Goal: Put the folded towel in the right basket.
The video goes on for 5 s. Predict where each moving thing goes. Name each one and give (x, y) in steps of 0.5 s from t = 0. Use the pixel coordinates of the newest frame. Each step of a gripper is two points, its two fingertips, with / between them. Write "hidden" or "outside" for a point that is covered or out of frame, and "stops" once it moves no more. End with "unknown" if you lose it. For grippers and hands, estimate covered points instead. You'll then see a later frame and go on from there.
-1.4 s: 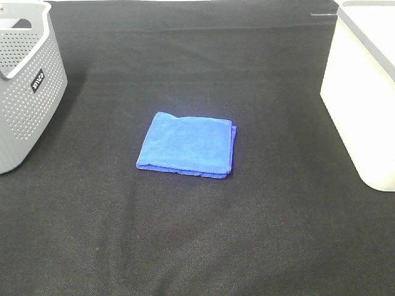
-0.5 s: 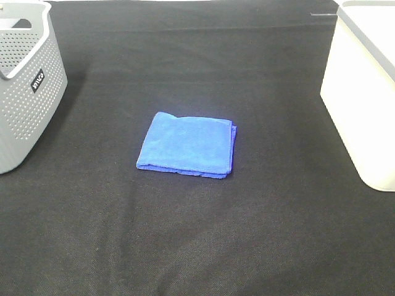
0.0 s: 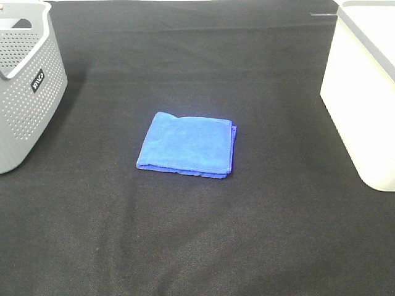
black robot gripper: outside outside outside outside outside outside outside (294, 59)/(353, 84) (282, 72)/(337, 97) (260, 96)/(307, 121) (238, 120)/(277, 144)

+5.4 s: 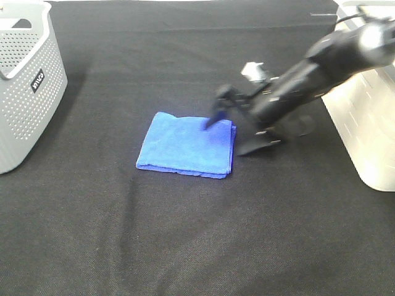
folded blue towel: (188, 145) (179, 145) (177, 145) (199, 97) hidden hidden (394, 58) hidden hidden hidden hidden
black robot gripper: (204, 128)/(238, 154) (182, 142)/(206, 157) (183, 152)/(188, 155) (198, 84)/(202, 88) outside outside outside outside outside outside outside

